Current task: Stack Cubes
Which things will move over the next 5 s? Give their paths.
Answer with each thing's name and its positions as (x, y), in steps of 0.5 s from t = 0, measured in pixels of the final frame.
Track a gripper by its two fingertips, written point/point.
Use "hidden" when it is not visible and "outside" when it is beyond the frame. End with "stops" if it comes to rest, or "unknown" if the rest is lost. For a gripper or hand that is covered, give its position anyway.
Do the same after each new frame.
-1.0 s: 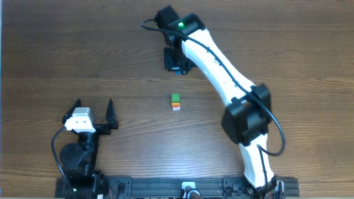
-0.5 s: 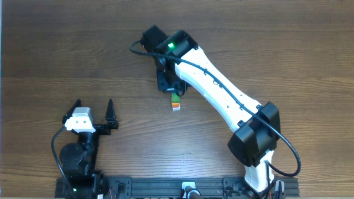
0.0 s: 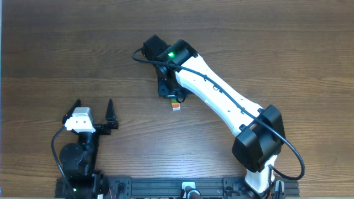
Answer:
robot's right gripper: (175, 94)/(178, 94) (175, 96)/(178, 96) (174, 96)/(177, 96) (174, 96)/(177, 96) (174, 96)/(177, 96) (172, 96)/(179, 96) (169, 96)/(182, 96) (170, 70)/(197, 70) (234, 45)/(262, 48) (242, 45)/(273, 48) (256, 64)/(288, 68)

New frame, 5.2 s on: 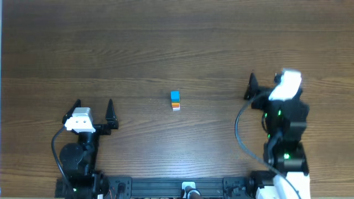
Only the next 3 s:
robot's right gripper: (253, 74)/(284, 77) (247, 93)/(278, 93) (247, 96)/(277, 96) (247, 99)/(276, 101) stops

